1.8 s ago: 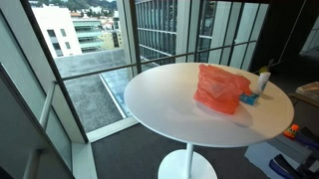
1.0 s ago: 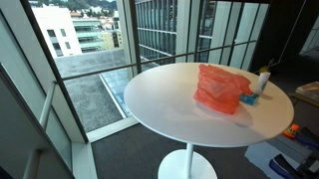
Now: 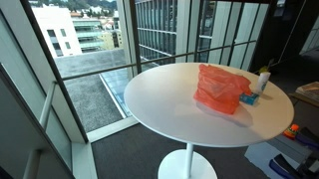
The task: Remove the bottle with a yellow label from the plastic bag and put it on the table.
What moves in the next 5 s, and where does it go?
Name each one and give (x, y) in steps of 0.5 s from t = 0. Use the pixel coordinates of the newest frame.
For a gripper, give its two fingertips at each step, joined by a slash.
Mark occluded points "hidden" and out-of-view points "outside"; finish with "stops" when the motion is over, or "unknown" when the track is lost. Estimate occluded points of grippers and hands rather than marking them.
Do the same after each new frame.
gripper: (289, 20)/(281, 17) (285, 25)/(276, 23) (267, 36)/(255, 37) (253, 50)/(241, 52) (252, 55)/(239, 57) (248, 62)/(236, 65) (245, 69)/(233, 72) (241, 72)/(230, 75) (241, 72)/(229, 75) (234, 71)/(222, 75) (228, 75)/(216, 78)

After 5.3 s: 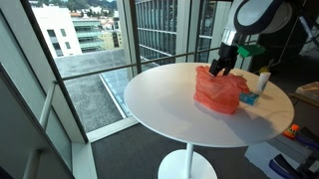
bottle with a yellow label: hidden hidden hidden (213, 73) (220, 58) (227, 50) (238, 47) (246, 54) (253, 61) (252, 68) (252, 75)
gripper: (224, 77)/(213, 81) (220, 81)/(213, 83) (217, 79)/(211, 80) (214, 69)/(209, 70) (222, 55)/(216, 56) (231, 42)/(225, 42) (242, 40)/(236, 40) (253, 45)/(246, 44) (257, 55)/(250, 55) (257, 62)/(250, 62) (254, 69)/(248, 69)

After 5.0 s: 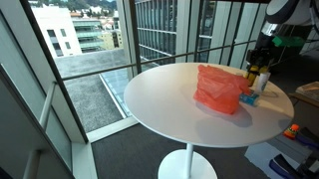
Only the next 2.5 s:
gripper: (254, 69)/(248, 69) (252, 74)/(246, 74) (254, 67)/(241, 68) (255, 63)/(244, 64) (263, 55)/(251, 57) (270, 42)/(258, 44)

